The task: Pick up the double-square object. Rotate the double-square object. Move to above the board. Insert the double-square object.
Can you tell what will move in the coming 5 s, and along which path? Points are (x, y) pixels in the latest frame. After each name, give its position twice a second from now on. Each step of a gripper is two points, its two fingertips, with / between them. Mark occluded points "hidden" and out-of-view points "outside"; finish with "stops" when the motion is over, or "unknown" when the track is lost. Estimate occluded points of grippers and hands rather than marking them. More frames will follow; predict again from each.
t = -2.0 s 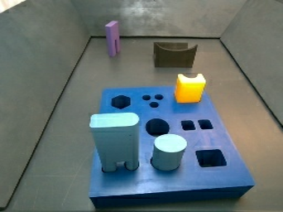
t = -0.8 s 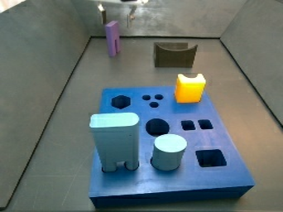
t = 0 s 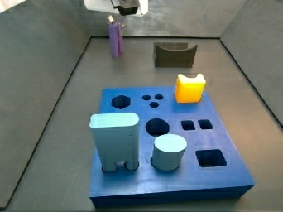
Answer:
purple double-square peg: (116, 39) (115, 39) (113, 38) (112, 29) (111, 16) (110, 0) (108, 0) stops
gripper: (123, 36)/(114, 34) (123, 36)/(113, 34) (121, 36)/(111, 34) (121, 27)/(110, 25) (120, 10)/(108, 9) outside outside outside outside outside outside

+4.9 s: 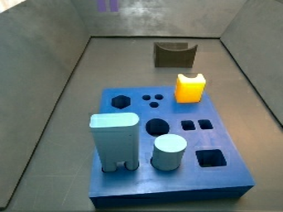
purple double-square peg: (107, 0) (107, 7) (108, 23) (110, 37) (111, 46) stops
gripper: outside (111, 0)/outside (113, 21)/(113, 17) (114, 38)/(115, 33) (115, 48)/(116, 43) (115, 43)/(117, 33) (114, 27)/(114, 18) (119, 28)/(109, 19) (123, 27)/(105, 20) (126, 25)/(101, 21) (128, 23)/(100, 23)

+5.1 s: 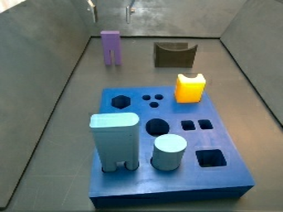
purple double-square peg: (111, 47) (111, 47) (111, 47) (114, 44) (111, 26) (109, 15) hidden hidden hidden hidden hidden
gripper: (128, 23)/(99, 23) (128, 31)/(100, 30) (128, 44)/(101, 44) (121, 44)/(109, 44) (119, 27)/(107, 28) (116, 7)/(103, 7) outside outside outside outside outside

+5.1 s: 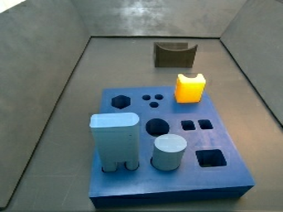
purple double-square peg: hidden hidden (151, 2) (163, 15) (169, 49) (181, 73) (195, 88) (206, 98) (214, 99) (215, 99) (208, 102)
gripper: outside outside outside (178, 12)/(151, 14) (180, 52)/(153, 53) (191, 84)/(165, 85) (204, 101)/(180, 103) (214, 96)/(190, 97) (228, 101)/(206, 103) (223, 100)/(202, 102) (217, 103)/(195, 104)

